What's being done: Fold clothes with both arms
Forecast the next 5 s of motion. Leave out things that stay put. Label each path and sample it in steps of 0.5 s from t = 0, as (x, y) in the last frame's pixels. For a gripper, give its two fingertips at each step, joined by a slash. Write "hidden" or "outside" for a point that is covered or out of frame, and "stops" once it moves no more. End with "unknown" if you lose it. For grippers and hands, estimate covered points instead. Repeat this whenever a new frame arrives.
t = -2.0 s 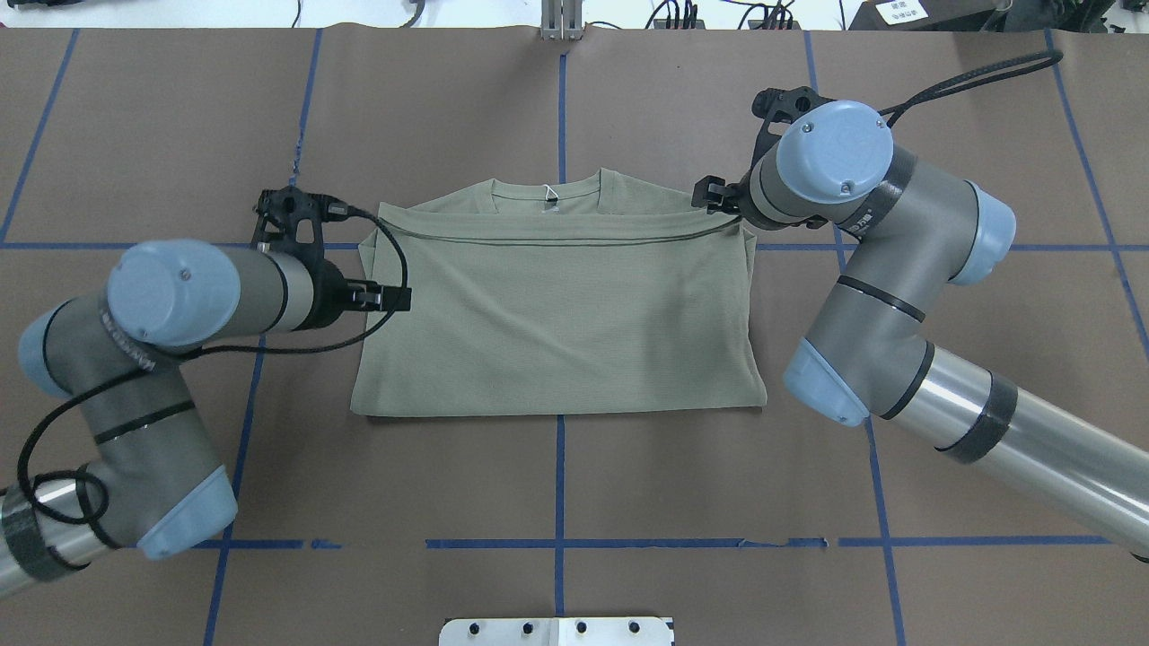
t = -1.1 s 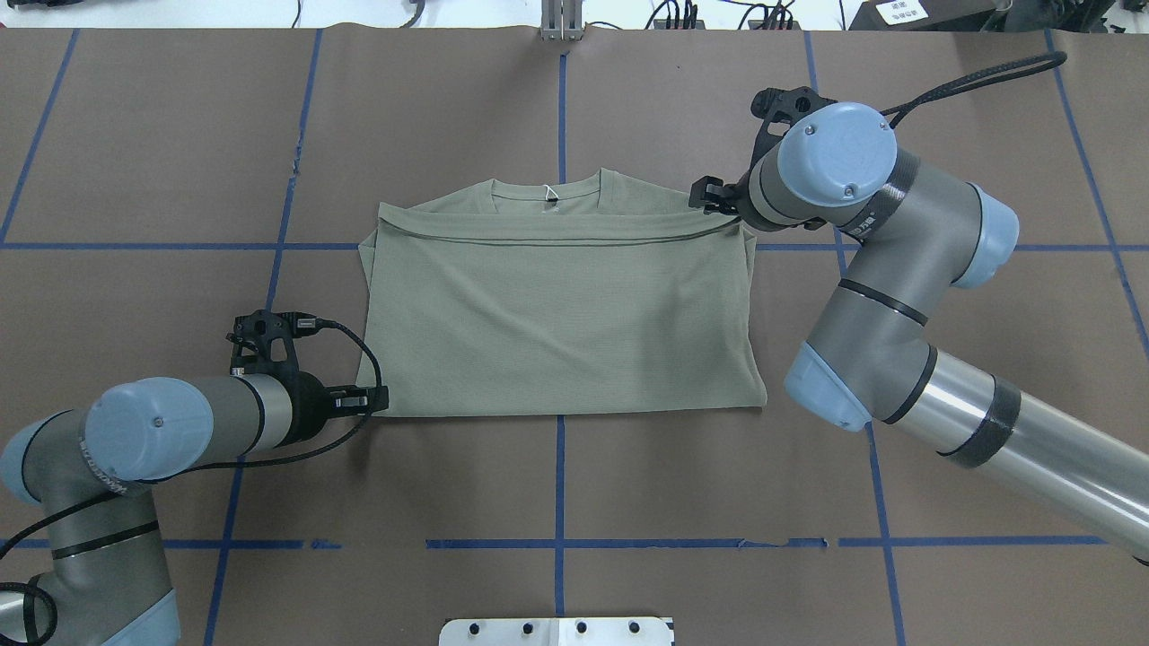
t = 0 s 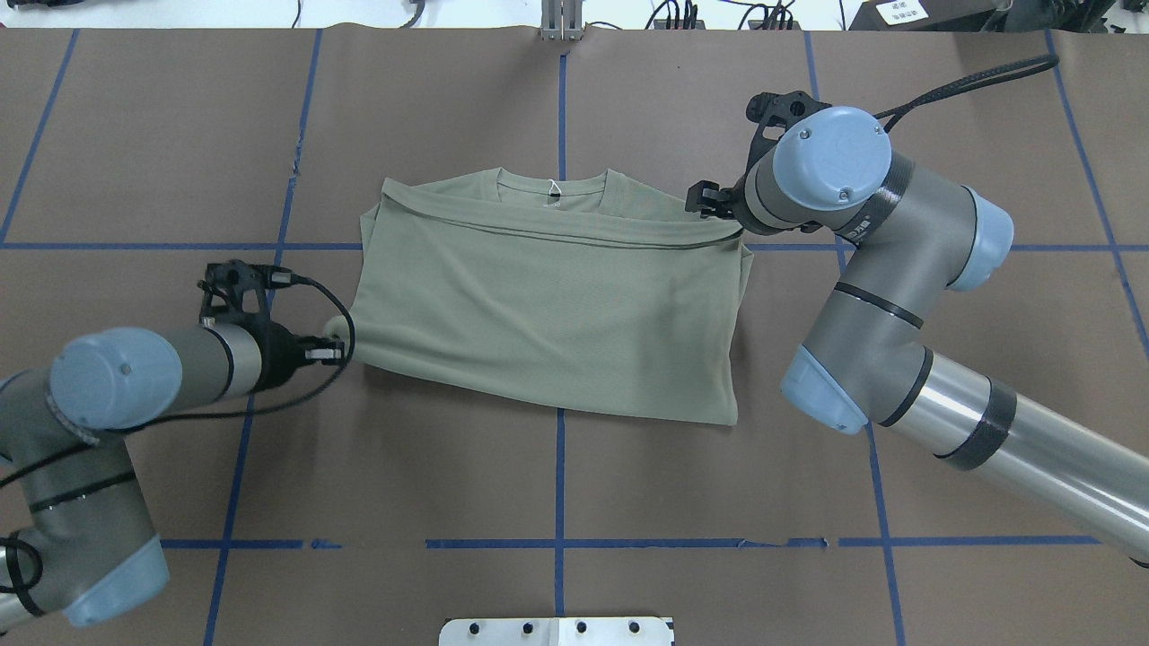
olive green shirt: (553, 294) (493, 271) (442, 221) (429, 215) (429, 215) (429, 215) (429, 215) (437, 222) (469, 254) (529, 317) (542, 328)
robot's left gripper: (336, 347)/(339, 347) (275, 199)/(278, 199) (279, 87)/(281, 88) (266, 78)/(302, 89) (261, 114)/(320, 131) (274, 130)/(331, 146) stops
robot's right gripper: (705, 212)/(772, 224) (699, 215)/(765, 227) (691, 216)/(757, 228) (637, 216)/(702, 237) (547, 215)/(597, 244) (544, 251)/(585, 275) (550, 268)/(581, 285) (566, 279)/(567, 279) (619, 332)/(620, 333) (658, 430)/(660, 431) (648, 446)/(677, 455)

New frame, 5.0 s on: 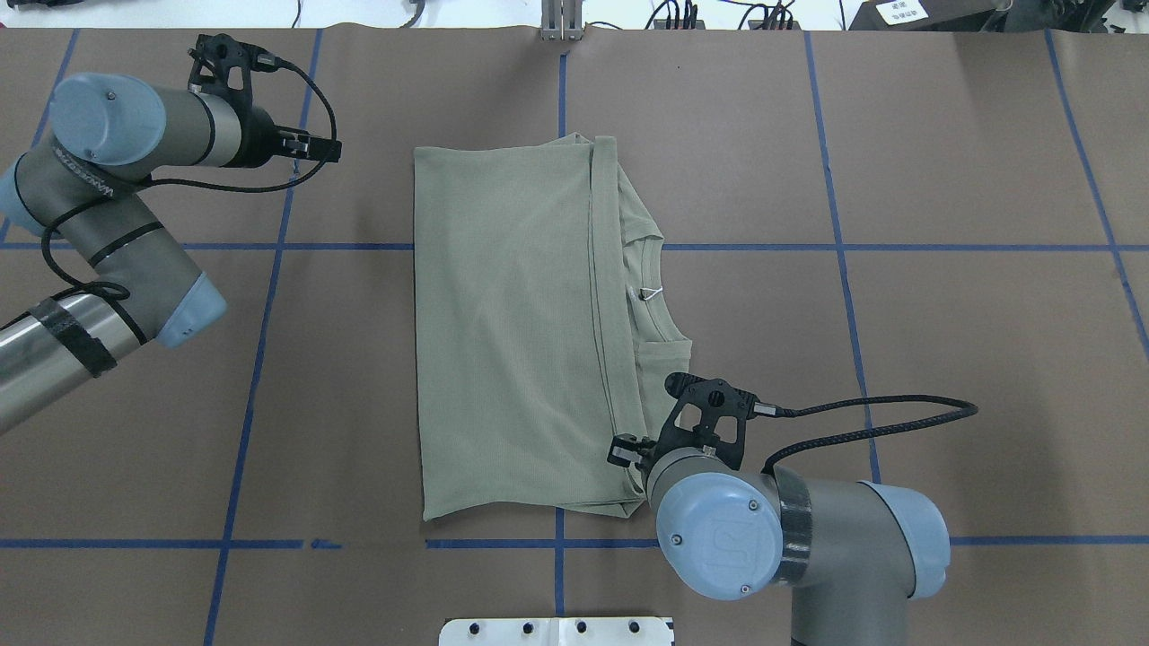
robot's left gripper: (281, 136)/(338, 150) (291, 147)/(347, 161) (297, 154)/(352, 169) (297, 156)/(353, 171) (298, 158)/(354, 173) (300, 161)/(356, 174) (304, 164)/(359, 176) (302, 170)/(357, 182) (306, 174)/(361, 187) (310, 180)/(364, 193) (311, 183)/(365, 196)
robot's right gripper: (647, 446)/(677, 455) (612, 449)/(684, 446) (614, 466)/(661, 454) (616, 471)/(642, 463) (630, 469)/(643, 465) (655, 454)/(655, 453) (698, 469)/(700, 469) (669, 466)/(711, 467) (629, 370)/(700, 372) (610, 310)/(675, 311) (631, 301)/(694, 297)

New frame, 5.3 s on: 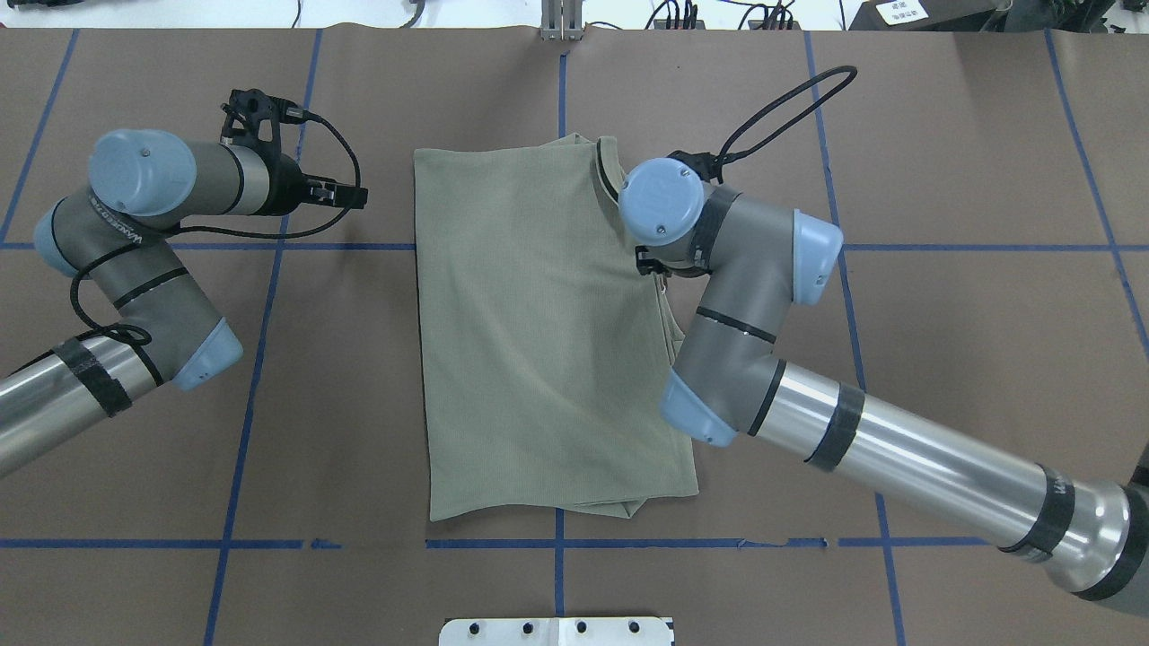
robot's left gripper: (311, 183)/(365, 196) (318, 182)/(372, 195) (356, 258)/(413, 260) (396, 417)/(456, 405) (414, 486)/(460, 463) (420, 503)/(463, 481) (425, 518)/(467, 498) (432, 520)/(467, 503) (438, 519)/(469, 504) (449, 512)/(461, 506) (456, 508)/(459, 507)
robot's right gripper: (670, 273)/(733, 266) (716, 236)/(781, 227) (691, 261)/(759, 266) (681, 337)/(749, 360) (655, 382)/(719, 417) (649, 385)/(711, 421) (647, 387)/(709, 423) (646, 390)/(709, 424) (645, 393)/(708, 427) (642, 402)/(703, 435) (637, 426)/(685, 461)

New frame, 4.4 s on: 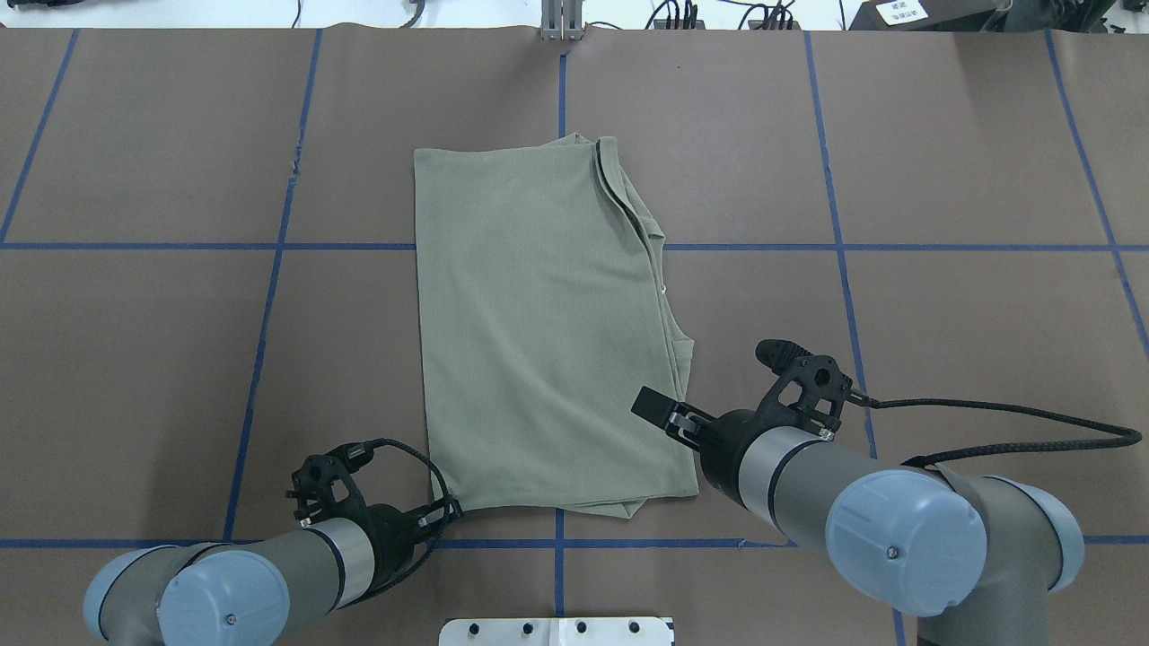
olive green shirt: (548, 330) (548, 330) (548, 330) (548, 330) (548, 330) (548, 330) (548, 329) (549, 356) (551, 367) stops
robot's left gripper: (446, 514)/(464, 505) (456, 508)/(458, 507) (457, 508)/(459, 507) (457, 508)/(459, 507) (457, 508)/(459, 507) (459, 507)/(461, 506) (460, 505)/(462, 504) (444, 516)/(447, 516) (406, 538)/(409, 537) (450, 424)/(453, 423) (442, 321)/(445, 320)
robot's right gripper: (642, 401)/(704, 434) (640, 421)/(689, 457) (621, 443)/(671, 480) (624, 450)/(674, 485) (624, 450)/(673, 484) (623, 448)/(662, 475) (638, 451)/(641, 453) (643, 447)/(647, 450) (662, 472)/(666, 475) (637, 400)/(640, 403) (630, 341)/(634, 344)

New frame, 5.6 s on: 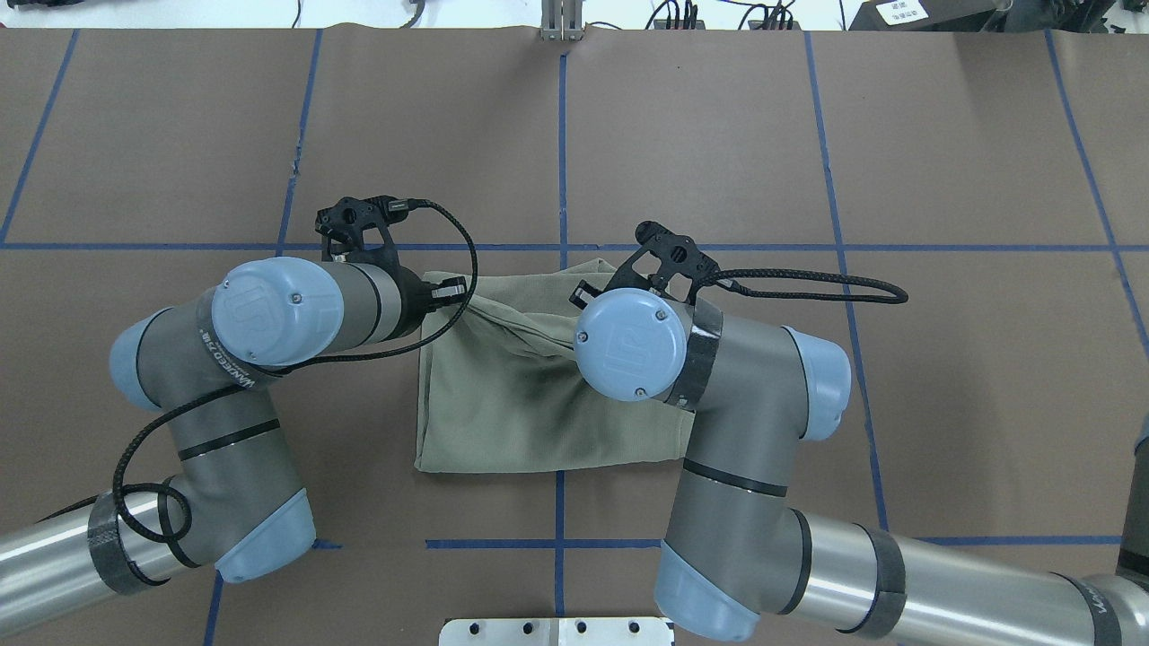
robot's left gripper: (442, 297)/(445, 296) (444, 297)/(446, 297) (438, 297)/(452, 296) (407, 284)/(470, 287) (406, 283)/(470, 287) (406, 284)/(470, 287) (405, 284)/(469, 287) (405, 285)/(470, 287) (414, 297)/(477, 296) (429, 299)/(486, 298) (465, 310)/(490, 310)
robot's right gripper: (622, 317)/(625, 319) (617, 299)/(621, 301) (618, 285)/(635, 294) (584, 278)/(642, 301) (561, 345)/(627, 363) (583, 325)/(647, 337) (645, 229)/(707, 236) (631, 199)/(694, 209) (601, 211)/(664, 227) stops

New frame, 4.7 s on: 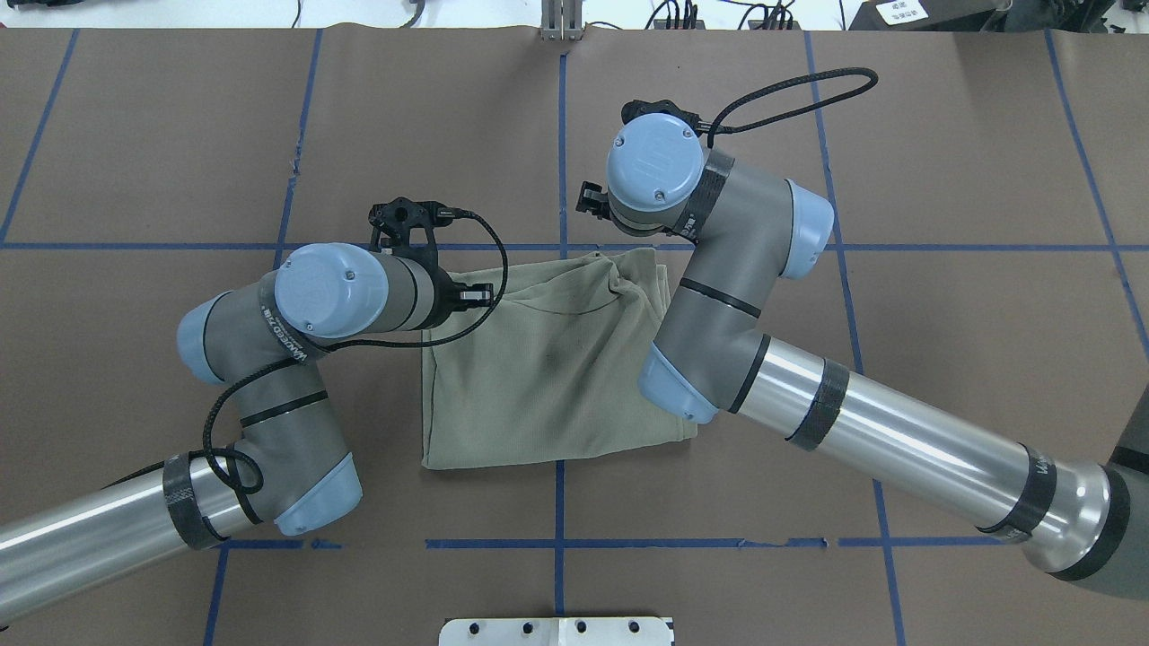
olive green shirt: (551, 359) (551, 359) (549, 357) (535, 341) stops
robot's left gripper: (449, 300)/(485, 299) (470, 316)/(491, 316) (468, 299)/(469, 299) (445, 270)/(446, 270) (414, 256)/(452, 259) (231, 198)/(297, 225) outside/(4, 221) outside outside outside outside
robot's right gripper: (603, 213)/(666, 228) (607, 215)/(669, 230) (606, 215)/(669, 230) (607, 216)/(669, 231) (624, 212)/(688, 223) (799, 176)/(867, 170) (1095, 207)/outside outside outside outside outside

